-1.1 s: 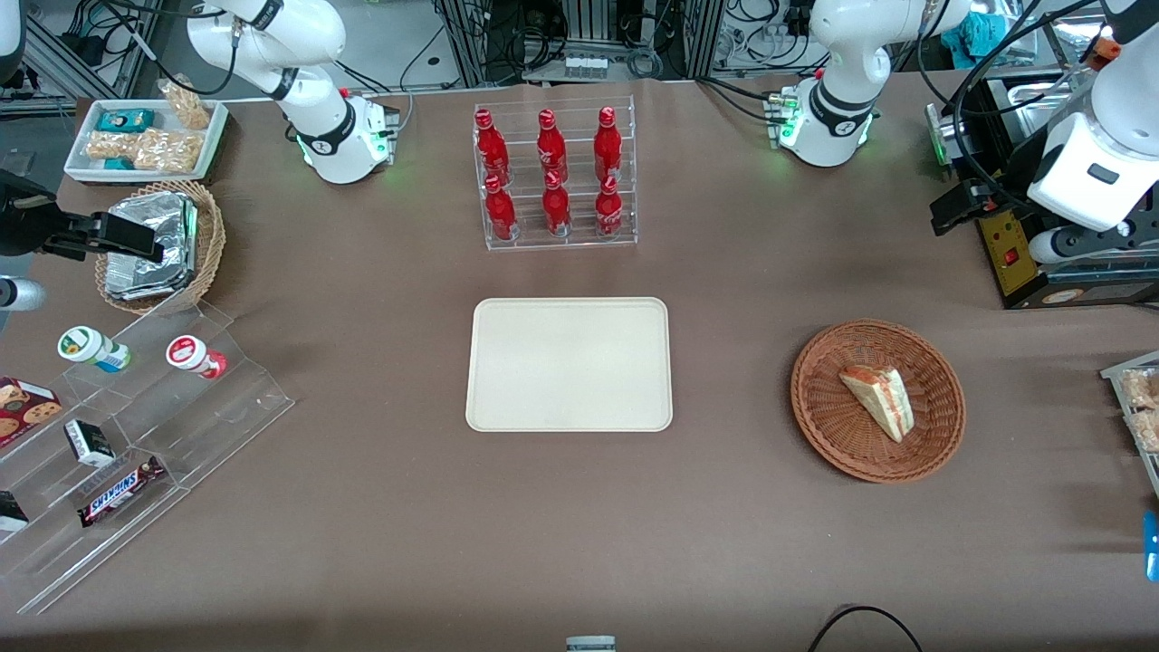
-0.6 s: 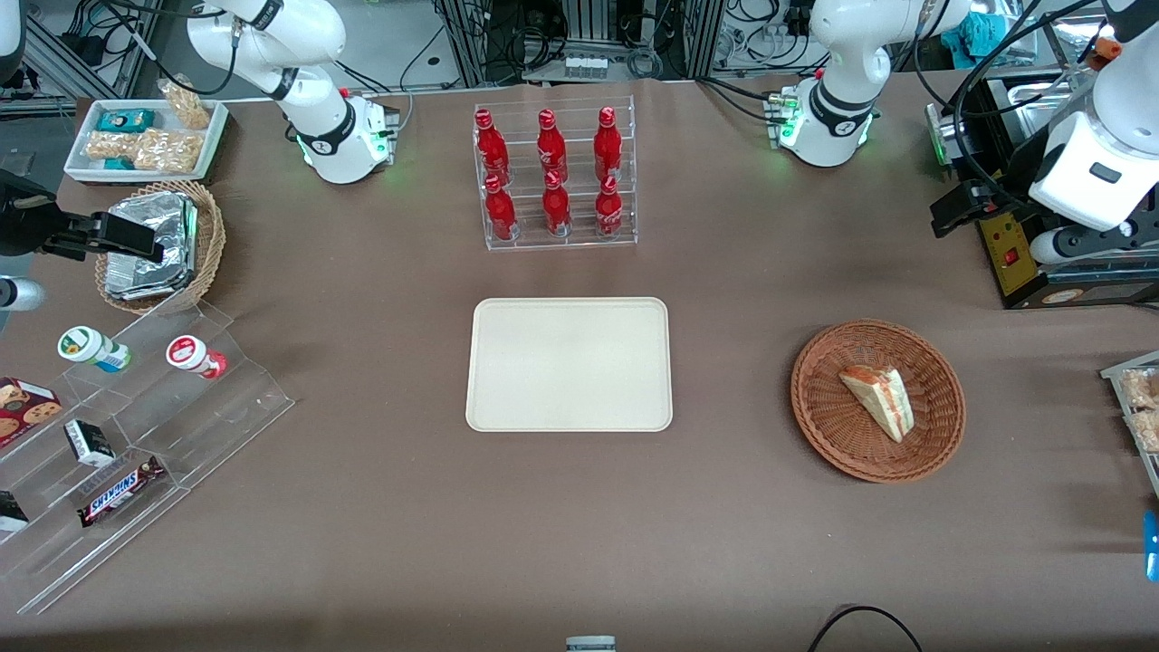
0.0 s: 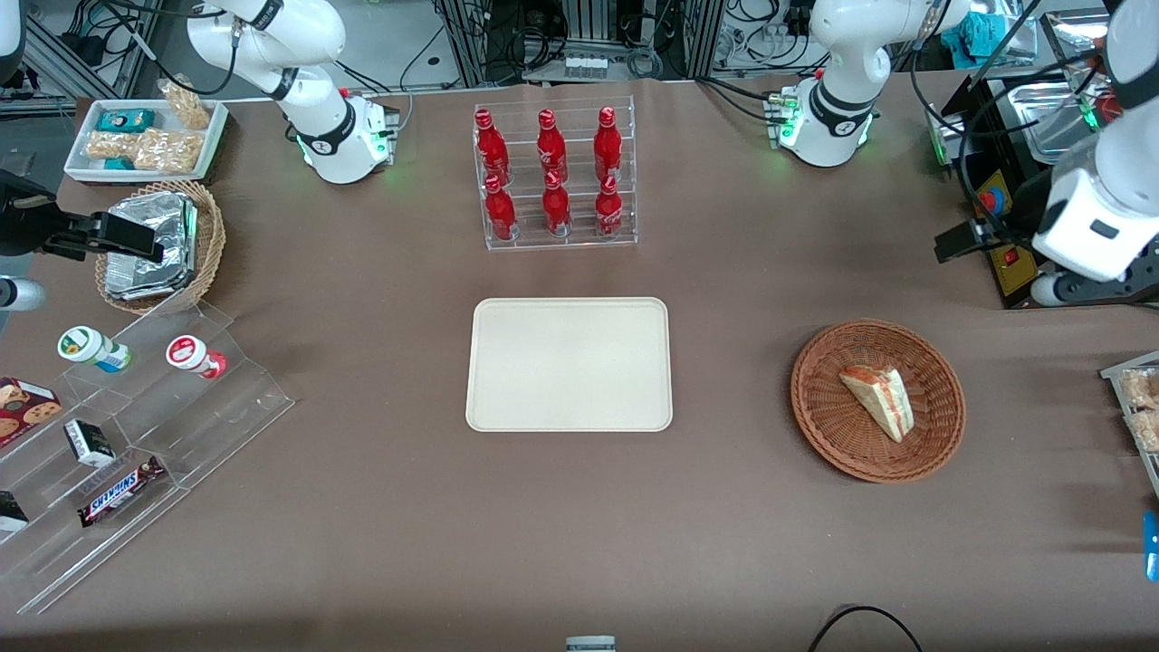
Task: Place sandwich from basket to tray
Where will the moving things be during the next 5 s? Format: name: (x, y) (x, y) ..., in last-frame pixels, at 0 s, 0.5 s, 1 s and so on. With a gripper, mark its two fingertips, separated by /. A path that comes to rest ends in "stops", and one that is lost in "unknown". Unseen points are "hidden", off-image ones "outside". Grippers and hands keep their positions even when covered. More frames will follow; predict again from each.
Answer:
triangular sandwich: (880, 398) (880, 398) (880, 398) (880, 398) (880, 398) (880, 398) (886, 405) (871, 412) (750, 403) (626, 376) (582, 372)
gripper: (943, 256)/(1011, 239) (961, 315)/(1017, 293) (940, 369)/(984, 344) (891, 401)/(930, 372) (878, 401)/(914, 370) (869, 399)/(904, 369) (876, 392)/(891, 379) (879, 406)/(887, 400) (743, 382)/(753, 380) (623, 347)/(633, 346) (573, 355)/(584, 353)

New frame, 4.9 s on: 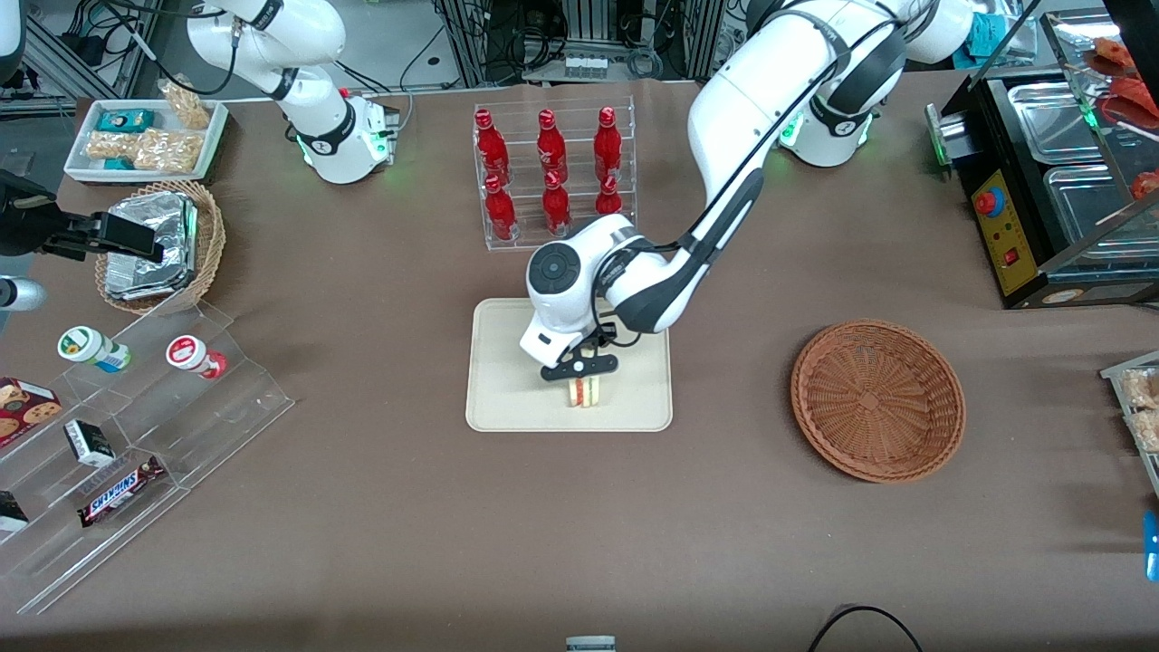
gripper: (579, 353)/(589, 351) (563, 359)/(589, 354) (563, 382)/(611, 370) (667, 388)/(723, 371) (834, 330)/(901, 314) (929, 234)/(1007, 217) (953, 202)/(1031, 187) (957, 207)/(1036, 194) (951, 208)/(1025, 196) (936, 210)/(1012, 201) (934, 210)/(1009, 202)

